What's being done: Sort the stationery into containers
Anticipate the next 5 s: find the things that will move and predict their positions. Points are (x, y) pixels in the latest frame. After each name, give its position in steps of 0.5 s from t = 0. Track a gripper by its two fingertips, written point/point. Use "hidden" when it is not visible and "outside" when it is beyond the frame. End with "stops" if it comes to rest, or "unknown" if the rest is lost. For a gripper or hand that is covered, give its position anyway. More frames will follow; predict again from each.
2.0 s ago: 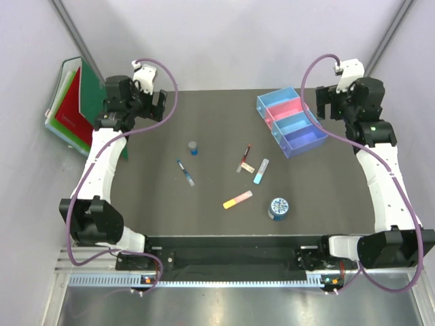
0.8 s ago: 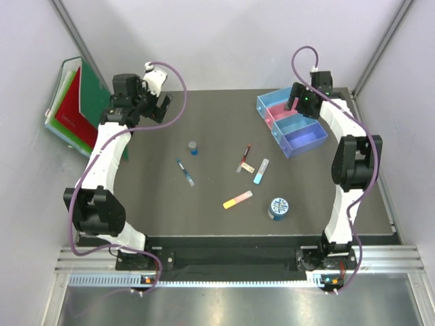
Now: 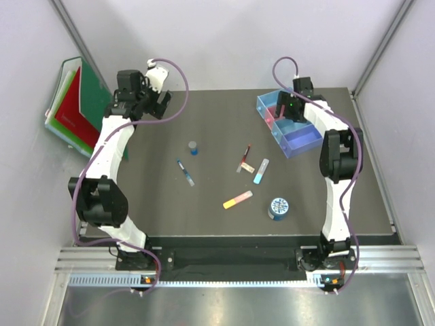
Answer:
blue, pink and purple organizer tray: (292, 122) (288, 122) (284, 122) (279, 121) (274, 122) (267, 124) (260, 126) (254, 125) (245, 126) (244, 125) (239, 126)
robot's right gripper: (275, 117)/(293, 121) (275, 119)/(296, 115) (272, 121)/(290, 113) (267, 122)/(283, 109) (264, 125)/(281, 118) (260, 127)/(276, 121) (247, 130)/(262, 120) (244, 131)/(257, 118) (236, 130)/(248, 115) (233, 128)/(246, 114) (226, 132)/(240, 118)

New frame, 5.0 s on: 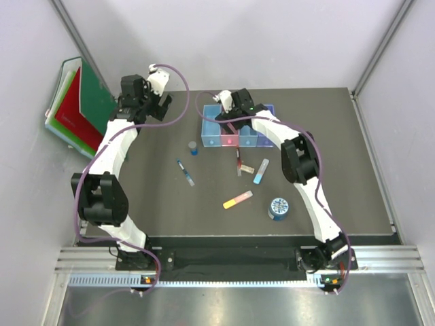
blue, pink and purple organizer tray: (239, 126) (239, 129) (240, 131) (238, 132) (237, 132) (239, 133) (241, 133) stops
red pen: (239, 162) (239, 166) (239, 167) (237, 169) stops
robot's right gripper: (226, 132)/(240, 118) (228, 137)/(243, 125) (227, 139)/(243, 129) (224, 141)/(241, 133) (224, 138)/(243, 134) (228, 136)/(248, 135) (234, 137)/(253, 139) (235, 138)/(254, 142) (234, 137)/(252, 142) stops

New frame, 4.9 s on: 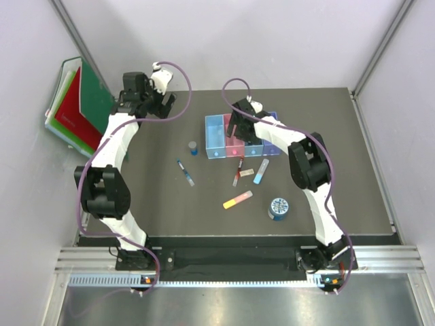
small blue bottle with grey cap: (193, 148) (193, 148) (193, 148) (193, 148) (193, 148) (193, 148) (193, 148) (193, 148) (193, 148) (192, 148) (190, 129)
robot's left gripper: (149, 96)/(169, 109) (154, 98)/(173, 111) (178, 110)/(193, 125) (185, 134)/(194, 150) (187, 138)/(193, 154) (193, 140)/(194, 157) (192, 139)/(192, 155) (193, 139)/(193, 153) (193, 142)/(193, 149) (193, 142)/(193, 149) (187, 123)/(188, 131)
robot's right gripper: (231, 137)/(249, 142) (234, 123)/(254, 123) (264, 95)/(286, 87) (292, 90)/(315, 81) (293, 92)/(316, 83) (294, 93)/(318, 83) (296, 92)/(320, 84) (295, 92)/(319, 84) (295, 92)/(319, 84) (295, 92)/(319, 84) (290, 97)/(314, 89)

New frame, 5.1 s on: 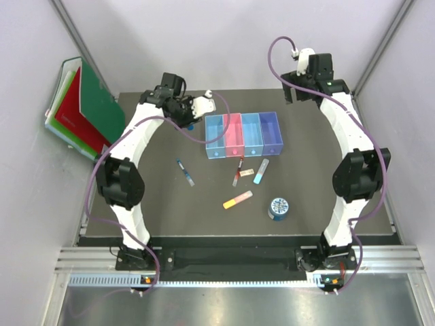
small blue bottle with grey cap: (189, 124) (192, 111) hidden (234, 89) (236, 96) (237, 90) (237, 90) (237, 91) (237, 93) stops
robot's left gripper: (187, 118)/(189, 126) (190, 98)/(195, 106) (212, 86)/(217, 94) (227, 84)/(232, 93) (229, 91)/(234, 100) (229, 86)/(235, 94) (230, 86)/(236, 95) (230, 89)/(236, 97) (230, 89)/(236, 97) (230, 87)/(237, 98) (229, 87)/(238, 102)
robot's right gripper: (287, 97)/(310, 90) (265, 96)/(282, 93) (258, 83)/(261, 89) (250, 80)/(250, 87) (243, 81)/(241, 87) (242, 83)/(240, 88) (236, 89)/(235, 92) stops

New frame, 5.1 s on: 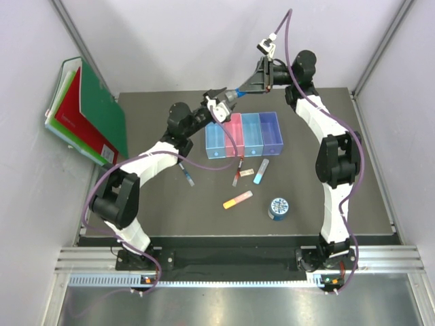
small blue bottle with grey cap: (235, 94) (237, 89) (246, 79) (259, 78) (275, 106) (270, 119) (267, 119) (260, 119) (255, 119) (261, 117) (266, 119)
robot's left gripper: (227, 88)/(237, 103) (221, 86)/(231, 100) (216, 84)/(227, 99) (212, 85)/(223, 100) (205, 89)/(216, 103) (199, 90)/(211, 103) stops
robot's right gripper: (237, 90)/(236, 91) (241, 88)/(240, 88) (248, 60)/(249, 59) (262, 75)/(266, 74) (276, 106)/(281, 103) (267, 119)/(271, 116) (266, 117)/(270, 114) (258, 117)/(261, 113) (253, 118)/(256, 114) (259, 114)/(263, 111) (267, 115)/(271, 112)

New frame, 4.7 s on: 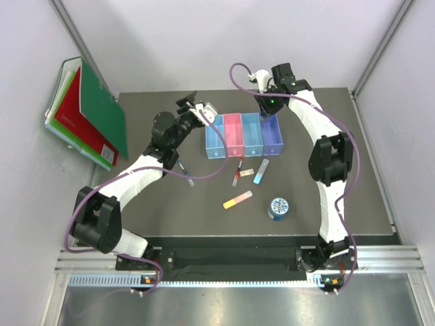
robot's left gripper: (197, 91)/(209, 104) (197, 91)/(209, 104) (197, 92)/(209, 104) (198, 92)/(209, 105) (199, 94)/(210, 106) (200, 94)/(211, 106) (199, 101)/(211, 116) (197, 105)/(210, 124) (198, 108)/(210, 128) (201, 111)/(212, 130) (201, 111)/(212, 130)
robot's right gripper: (263, 114)/(267, 111) (267, 118)/(271, 115) (266, 123)/(270, 120) (266, 124)/(270, 121) (263, 124)/(272, 116) (264, 120)/(274, 112) (274, 136)/(285, 120) (272, 190)/(275, 169) (275, 208)/(277, 185) (284, 223)/(286, 200) (278, 217)/(281, 198)

